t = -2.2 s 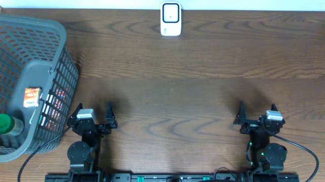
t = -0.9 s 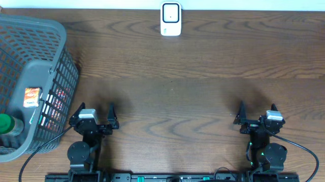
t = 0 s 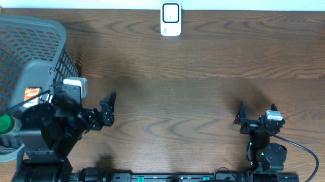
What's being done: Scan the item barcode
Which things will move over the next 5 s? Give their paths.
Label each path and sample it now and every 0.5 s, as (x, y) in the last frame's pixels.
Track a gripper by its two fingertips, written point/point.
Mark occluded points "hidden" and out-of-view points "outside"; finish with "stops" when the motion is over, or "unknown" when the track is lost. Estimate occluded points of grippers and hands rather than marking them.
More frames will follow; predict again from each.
robot's left gripper: (83, 88)/(113, 92) (67, 81)/(100, 78) outside/(15, 69) outside/(3, 87) outside/(9, 91) outside/(14, 104) outside/(14, 109) outside/(21, 114) outside/(22, 116) outside/(14, 115) (1, 136)/(21, 117)

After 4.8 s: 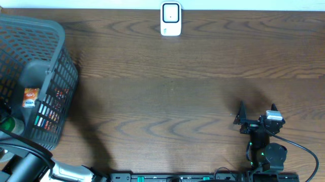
green-lidded jar: (11, 125) (9, 124) hidden hidden hidden (145, 82) (160, 96) (162, 101) stops
robot's left gripper: outside/(13, 114) (11, 135)/(24, 123) outside/(7, 115) (4, 85)/(18, 73) (91, 64)/(107, 66) (137, 89)/(151, 95) (153, 98)/(163, 109) (154, 96)/(163, 110) (139, 85)/(156, 105) (22, 74)/(55, 57) (6, 87)/(25, 61)

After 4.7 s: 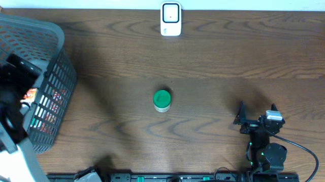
robot's left gripper: (3, 90)/(25, 61) (13, 96)/(26, 71) (22, 107)/(29, 86) (21, 110)/(26, 89) (24, 109)/(29, 87) (29, 109)/(32, 93) (30, 112)/(34, 98) (7, 91)/(10, 71) (92, 74)/(109, 64) (159, 79)/(177, 81) (196, 94)/(208, 105)

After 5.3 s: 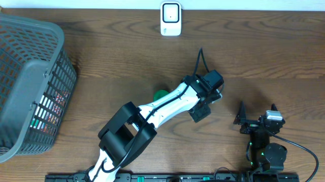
robot's left gripper: (192, 105)/(201, 118) (179, 99)/(187, 119) (180, 81)/(192, 106) (18, 78)/(61, 67) outside/(18, 64) outside/(18, 79) (14, 105)/(39, 93) (21, 111)/(46, 100) (31, 118)/(54, 107) (31, 118)/(52, 108) (31, 118)/(49, 109)

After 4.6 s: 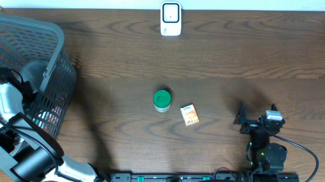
white and green medicine box: (42, 115) (42, 115) (41, 115) (40, 114) (40, 113) (40, 113) (40, 113) (38, 112) (33, 109) (26, 105) hidden
robot's left gripper: (30, 118)/(50, 108) (32, 118)/(49, 109) (22, 118)/(40, 109) (19, 119)/(43, 107) (14, 112)/(40, 101) (20, 110)/(46, 108) (32, 113)/(54, 114) (35, 111)/(48, 112) (35, 110)/(46, 111) (13, 95)/(26, 95) (10, 77)/(27, 77)

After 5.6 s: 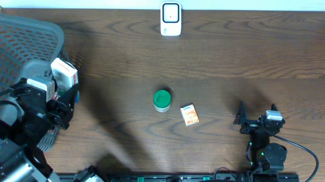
white and green medicine box: (65, 80) (98, 83) (120, 84) (127, 85) (132, 85) (135, 84) stops
robot's left gripper: (61, 78)/(76, 84) (94, 80)/(103, 86) (117, 82)/(124, 86) (121, 84)/(128, 86) (127, 82)/(136, 82) (130, 90)/(147, 75) (124, 98)/(142, 84) (60, 71)/(81, 51) (3, 103)/(11, 73) (31, 118)/(41, 93) (33, 118)/(52, 100)

